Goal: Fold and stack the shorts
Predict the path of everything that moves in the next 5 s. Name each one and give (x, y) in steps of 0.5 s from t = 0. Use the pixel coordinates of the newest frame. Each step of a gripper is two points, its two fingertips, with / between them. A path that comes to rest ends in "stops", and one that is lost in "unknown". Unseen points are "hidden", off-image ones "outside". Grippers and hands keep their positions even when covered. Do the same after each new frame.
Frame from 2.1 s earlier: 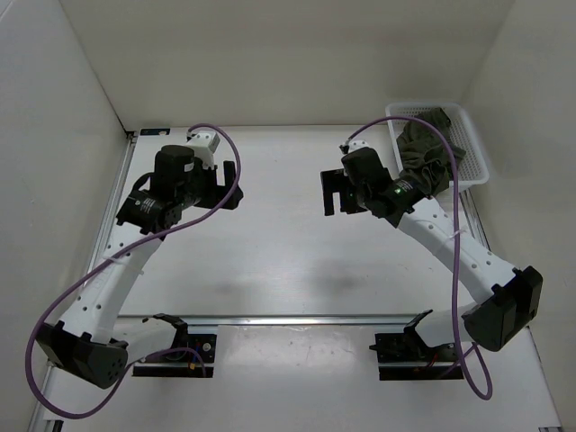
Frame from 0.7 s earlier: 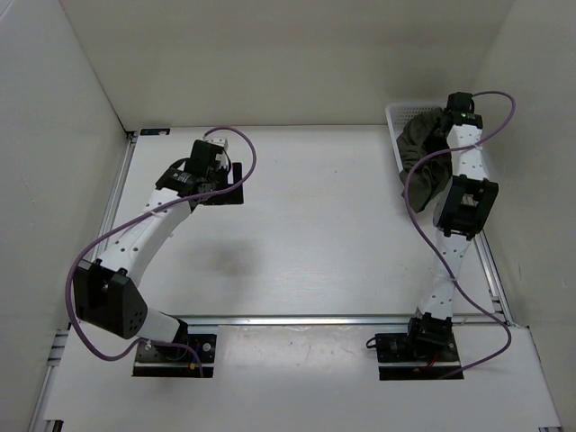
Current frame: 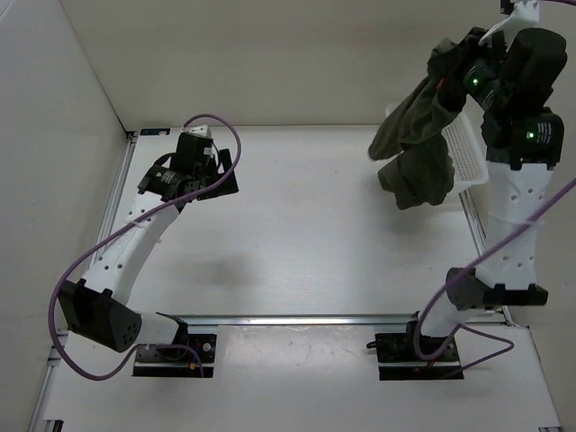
olive green shorts: (423, 135) (343, 228) (320, 264) (320, 261) (312, 238) (277, 147) (292, 208) stops
robot's left gripper: (203, 192)/(233, 185) (172, 182)/(202, 170) (230, 252)/(255, 244) (241, 265)/(258, 260) (244, 226)/(244, 226) (202, 134)/(203, 134) (204, 231)/(209, 228) (209, 263)/(230, 248) (225, 253)/(225, 253) (224, 236)/(224, 236) (213, 260)/(234, 248)
robot's right gripper: (432, 59)/(432, 59) (290, 181)/(316, 175) (322, 235)/(346, 234) (303, 252)/(308, 252) (316, 202)/(316, 202) (366, 120)/(366, 120) (365, 217)/(375, 219) (364, 253)/(384, 262) (368, 246)/(380, 256) (371, 247)/(371, 247) (372, 246)/(372, 246)

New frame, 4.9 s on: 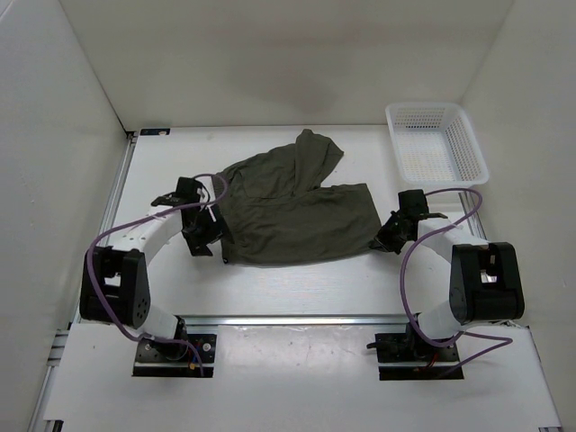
olive green shorts: (292, 208) (292, 206) (293, 201) (293, 201) (292, 201) (292, 201) (292, 201) (292, 201) (292, 201) (292, 192) (289, 173)
robot's left gripper: (213, 253)/(233, 241) (228, 260)/(232, 258) (225, 226)/(225, 226) (226, 235)/(242, 231) (215, 223)/(239, 214) (231, 259)/(246, 235) (238, 257)/(246, 235) (234, 260)/(241, 240) (233, 253)/(239, 234) (236, 240)/(236, 239) (210, 146)/(210, 145)
robot's right gripper: (372, 246)/(372, 246) (373, 246)/(373, 246) (374, 239)/(374, 239) (375, 239)/(375, 239) (375, 239)/(375, 239) (373, 240)/(373, 240) (373, 240)/(373, 240) (373, 241)/(373, 241) (373, 242)/(373, 242) (373, 242)/(373, 242) (374, 183)/(374, 183)

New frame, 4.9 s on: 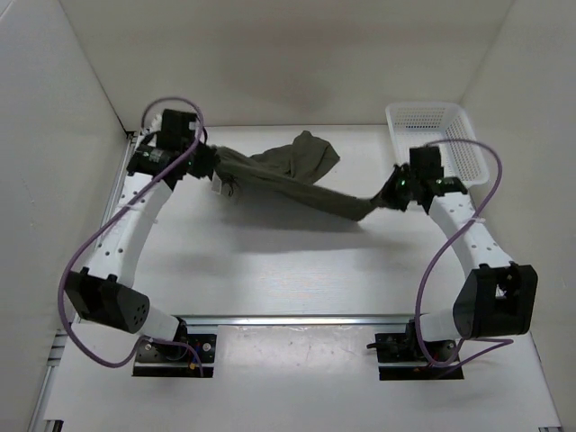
olive green shorts: (290, 174) (281, 169) (310, 206) (303, 215) (283, 211) stops
robot's left gripper: (216, 160)/(216, 159) (174, 108)/(175, 107) (182, 141)/(183, 141) (233, 159)/(233, 158) (218, 161)/(224, 157) (195, 167)/(196, 166) (205, 200)/(223, 191) (214, 196)/(225, 191) (222, 193)/(223, 192) (223, 190)/(223, 190) (219, 186)/(219, 186)
robot's right gripper: (373, 200)/(373, 200) (413, 115)/(413, 115) (480, 134)/(480, 134) (392, 140)/(392, 140) (349, 133)/(367, 138) (358, 165)/(362, 166) (334, 220)/(349, 221) (334, 224)/(350, 225) (334, 225)/(350, 226) (334, 229)/(345, 230) (344, 235)/(344, 235)

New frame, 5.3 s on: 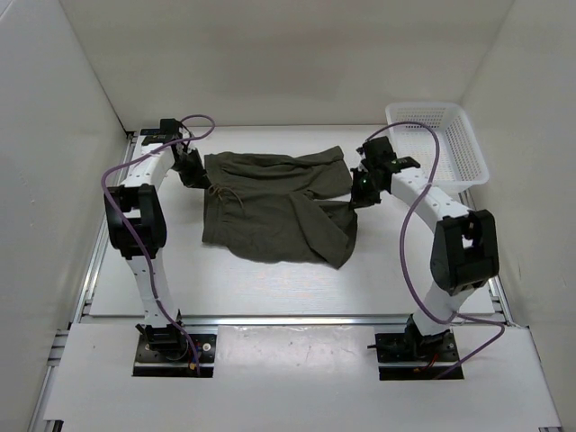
robot's left gripper: (212, 187)/(212, 187) (211, 186)/(211, 186) (212, 186)/(212, 186) (212, 186)/(212, 186) (211, 187)/(211, 187) (209, 187)/(209, 187) (195, 194)/(217, 183) (193, 247)/(214, 230) (210, 246)/(211, 246) stops
robot's right gripper: (350, 207)/(350, 207) (354, 205)/(362, 207) (340, 223)/(348, 226) (341, 222)/(344, 222) (347, 211)/(347, 211) (354, 184)/(354, 184) (354, 192)/(368, 199) (343, 233)/(355, 236) (342, 240)/(344, 240) (345, 234)/(345, 234) (346, 218)/(346, 218)

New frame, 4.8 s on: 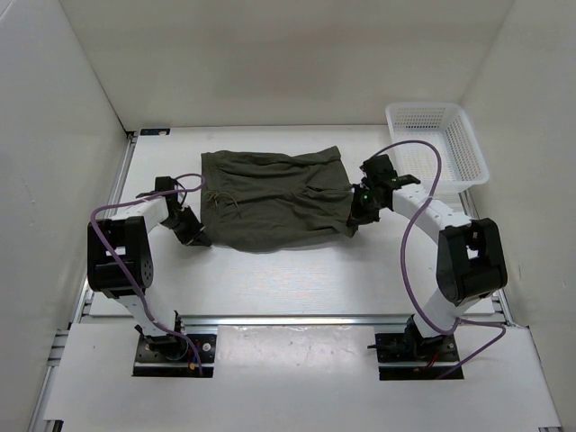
robot's right gripper: (348, 223)/(348, 223) (343, 220)/(344, 220) (346, 225)/(346, 225) (354, 205)/(360, 207) (357, 225)/(368, 228) (345, 236)/(352, 239) (355, 230)/(355, 230) (346, 220)/(363, 223) (344, 232)/(354, 234) (352, 230)/(352, 230) (363, 232)/(363, 232)

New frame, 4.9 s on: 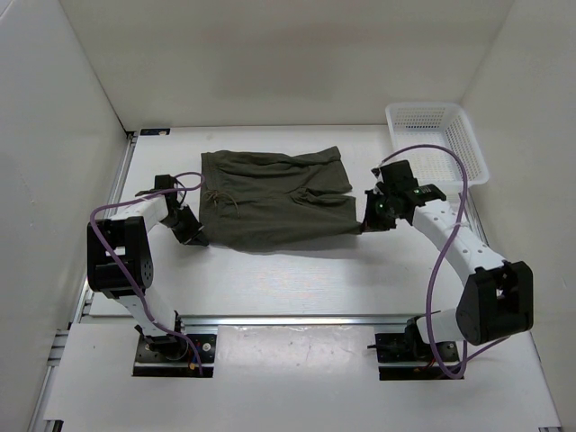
olive green shorts: (276, 199) (278, 205) (278, 205) (277, 205) (277, 205) (284, 217) (295, 225) (296, 225) (296, 224) (293, 225) (292, 228)
robot's left gripper: (206, 243)/(206, 243) (196, 251)/(214, 237) (190, 250)/(210, 233) (205, 244)/(206, 243) (204, 242)/(204, 242) (200, 243)/(200, 243) (203, 256)/(221, 242) (221, 277)/(241, 264) (232, 238)/(232, 238) (222, 262)/(222, 262) (221, 260)/(222, 260)
robot's right gripper: (362, 229)/(362, 229) (366, 246)/(372, 247) (350, 260)/(366, 270) (345, 255)/(357, 267) (342, 253)/(342, 253) (369, 260)/(369, 260) (379, 271)/(379, 271) (379, 270)/(379, 270) (378, 268)/(378, 268) (379, 270)/(379, 270) (380, 274)/(380, 274)

